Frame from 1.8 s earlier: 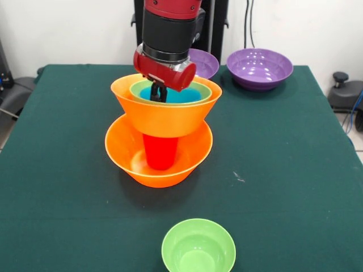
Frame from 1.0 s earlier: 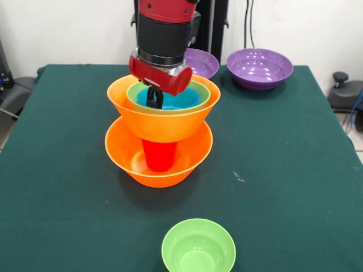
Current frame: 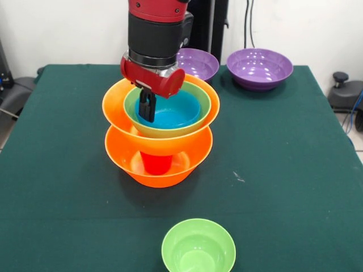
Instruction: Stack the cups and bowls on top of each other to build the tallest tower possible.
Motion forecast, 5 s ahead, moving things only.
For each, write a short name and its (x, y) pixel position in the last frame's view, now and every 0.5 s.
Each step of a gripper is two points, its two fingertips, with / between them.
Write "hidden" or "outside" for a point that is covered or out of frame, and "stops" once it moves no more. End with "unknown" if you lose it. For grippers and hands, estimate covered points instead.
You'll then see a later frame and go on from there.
gripper: (146, 121)/(146, 121) (146, 121)/(146, 121) (144, 115)/(144, 115) (137, 101)/(137, 101) (133, 86)/(133, 86) (151, 93)/(132, 83) (174, 90)/(154, 81) (184, 46)/(163, 38) (175, 19)/(156, 13) (201, 18)/(182, 13) (220, 11)/(201, 8)

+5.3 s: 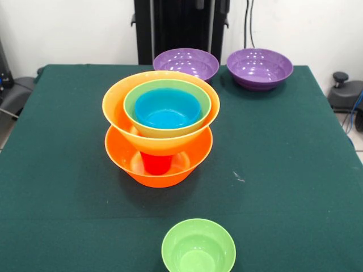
gripper: (222, 13)/(204, 10) (219, 28)/(201, 25) (214, 44)/(196, 41) (213, 59)/(195, 55) (214, 69)/(197, 65) (209, 75)/(192, 70) (199, 79)/(183, 74) (197, 82)/(182, 76) (204, 83)/(189, 78) (199, 84)/(191, 82) (194, 83)/(192, 82)

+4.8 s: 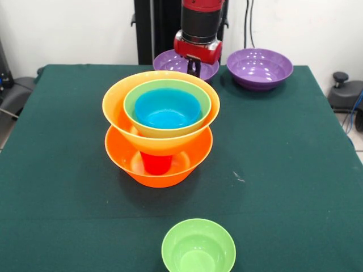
purple bowl: (186, 68) (186, 68) (186, 68) (186, 68) (189, 66) (179, 65) (175, 68) (176, 68) (175, 67) (173, 67) (170, 67)
gripper: (193, 83)/(193, 83) (201, 85)/(186, 80) (206, 86)/(191, 81) (207, 88)/(192, 83) (200, 90)/(190, 87) (195, 83)/(195, 83) (204, 79)/(192, 74) (209, 78)/(195, 73) (211, 78)/(200, 74) (203, 77)/(201, 76) (201, 76)/(199, 75)

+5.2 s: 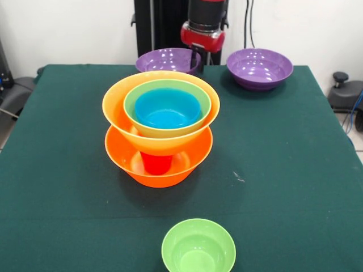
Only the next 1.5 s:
purple bowl: (168, 66) (166, 55) (168, 46) (171, 35)
gripper: (197, 71)/(196, 71) (188, 51)/(188, 51) (190, 42)/(190, 42) (194, 29)/(194, 29)

